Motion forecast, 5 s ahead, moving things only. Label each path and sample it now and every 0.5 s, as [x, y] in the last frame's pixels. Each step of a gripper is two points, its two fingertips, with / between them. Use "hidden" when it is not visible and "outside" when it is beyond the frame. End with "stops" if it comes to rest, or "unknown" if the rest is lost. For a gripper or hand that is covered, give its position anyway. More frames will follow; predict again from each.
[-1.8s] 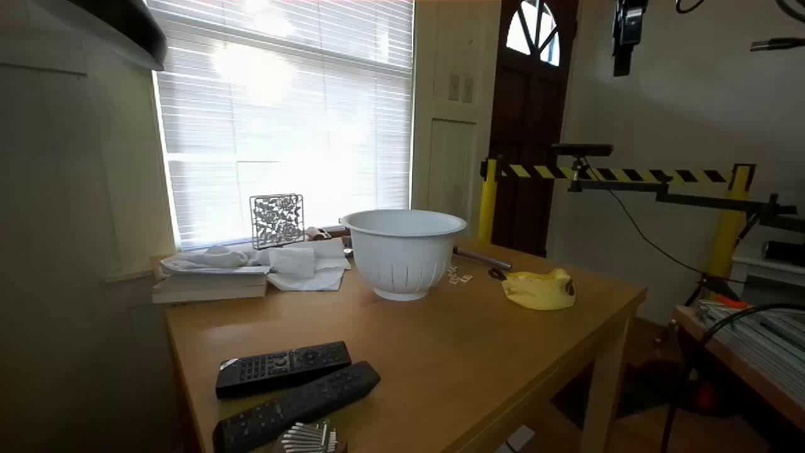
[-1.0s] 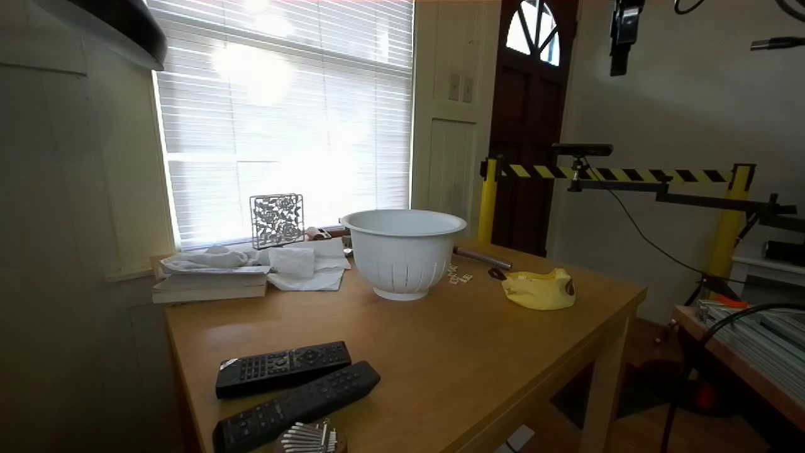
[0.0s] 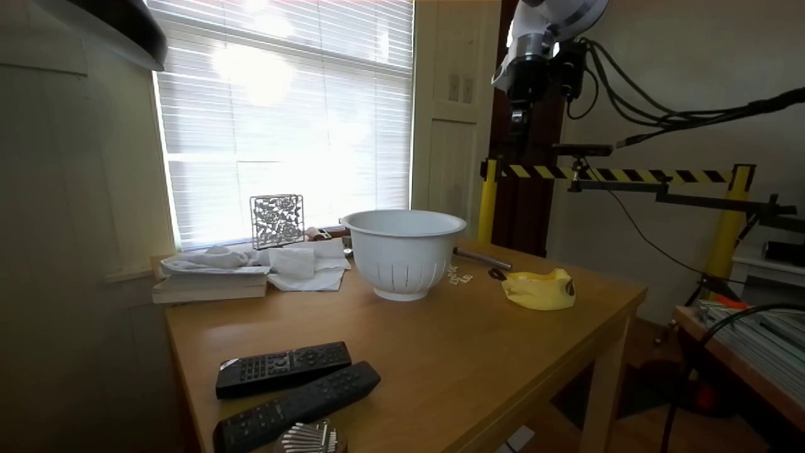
gripper: [521, 157]/[517, 137] [511, 155]/[507, 135] [493, 165]/[485, 140] [482, 199]/[474, 183] [469, 227]/[461, 216] [471, 229]/[463, 219] [496, 246]/[487, 236] [511, 257]/[502, 242] [506, 262]/[498, 247] [500, 269]/[493, 255] [497, 271]/[492, 261]

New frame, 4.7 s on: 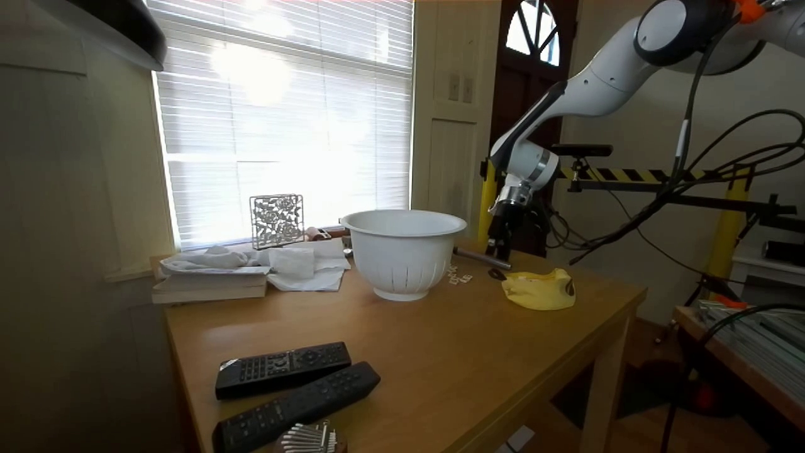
black spatula with metal handle: [457, 252] [456, 252] [456, 252] [455, 252] [454, 251] [451, 250] [434, 218] [448, 255] stops
gripper: [499, 270]/[492, 257] [496, 270]/[492, 260] [493, 266]/[490, 259] [493, 268]/[490, 262] [494, 270]/[492, 266] [492, 265]/[491, 261] [482, 223]/[482, 220] [468, 203]/[469, 203] [467, 213]/[470, 215] [485, 237]/[492, 239] [485, 249]/[493, 252]

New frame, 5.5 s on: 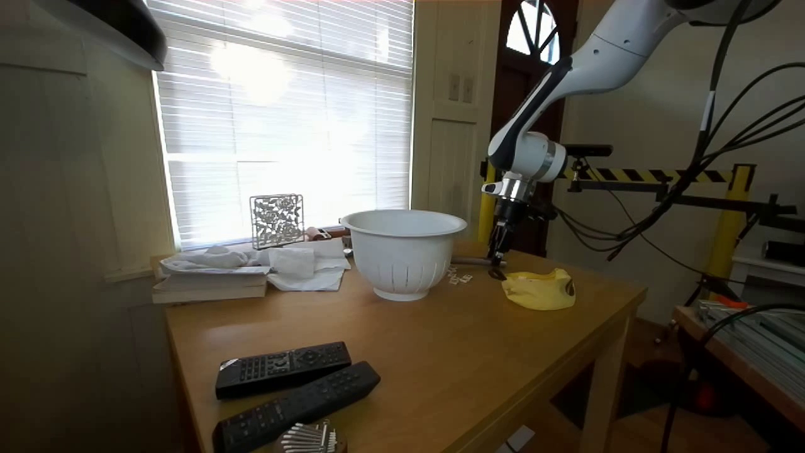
black spatula with metal handle: [449, 258] [444, 249] [406, 193] [398, 176] [406, 188] [412, 199] [414, 203] [429, 213] [439, 218] [443, 222] [448, 228]
gripper: [491, 263]/[496, 266] [491, 260]/[493, 261] [458, 208]/[460, 210] [447, 186]/[448, 190] [449, 186]/[450, 192] [459, 195]/[461, 200] [455, 196]/[456, 202] [468, 205]/[470, 211] [474, 207]/[476, 213] [476, 210]/[479, 215] [479, 220]/[482, 224]

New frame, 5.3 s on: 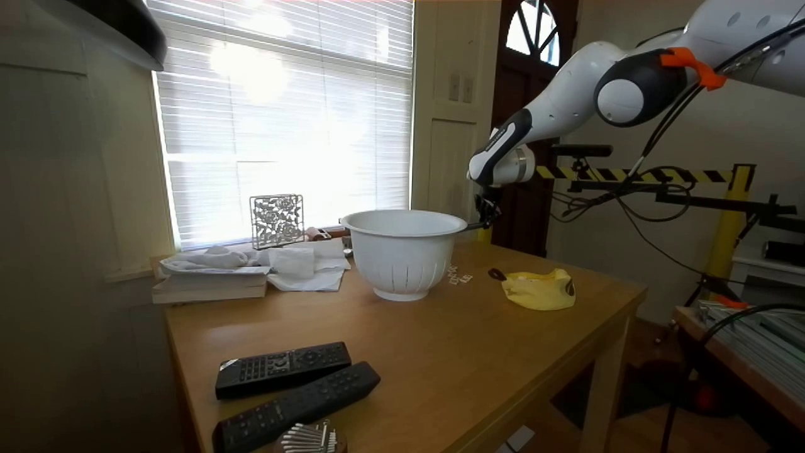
black spatula with metal handle: [452, 233] [461, 236] [466, 237] [465, 236] [463, 236] [464, 236] [464, 237] [467, 237] [477, 241] [491, 246] [506, 250]
gripper: [482, 224]/[486, 228] [491, 225]/[496, 228] [499, 229]/[504, 231] [492, 234]/[494, 236] [507, 232]/[506, 233] [517, 233]/[513, 233] [511, 237]/[507, 237] [512, 239]/[507, 239] [522, 253]/[519, 254] [537, 257]/[534, 258] [560, 263]/[557, 264]

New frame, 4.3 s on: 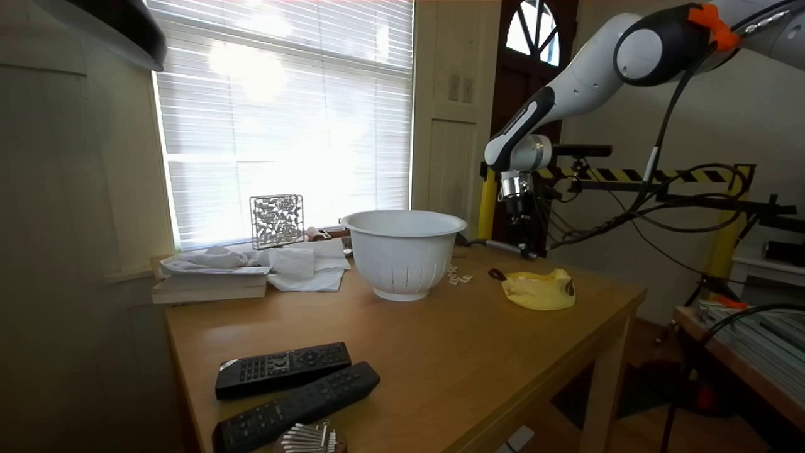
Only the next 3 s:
black spatula with metal handle: [485, 244] [501, 248] [514, 253] [518, 257] stops
gripper: [531, 256]/[527, 256] [553, 261]/[551, 262] [570, 267]/[569, 268] [577, 273]/[576, 274] [579, 270]/[576, 272] [570, 233]/[566, 234] [557, 177]/[562, 170]

